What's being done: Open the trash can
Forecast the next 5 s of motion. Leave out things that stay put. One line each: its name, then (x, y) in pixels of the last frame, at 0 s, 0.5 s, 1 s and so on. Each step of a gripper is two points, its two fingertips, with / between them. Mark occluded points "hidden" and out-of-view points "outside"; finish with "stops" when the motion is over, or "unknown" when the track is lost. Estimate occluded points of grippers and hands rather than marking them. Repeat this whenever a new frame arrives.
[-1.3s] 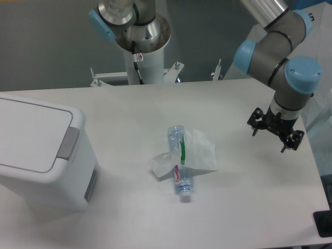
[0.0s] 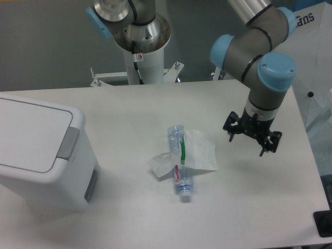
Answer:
gripper: (260, 157)/(232, 144) (237, 170)/(206, 162) (203, 180)/(168, 176) (154, 177)/(114, 170) (127, 166)/(86, 158) (116, 163)/(76, 154) (114, 166)/(75, 156) (113, 166)/(74, 157) (173, 166)/(134, 162) (242, 173)/(207, 167) (272, 164)/(239, 154)

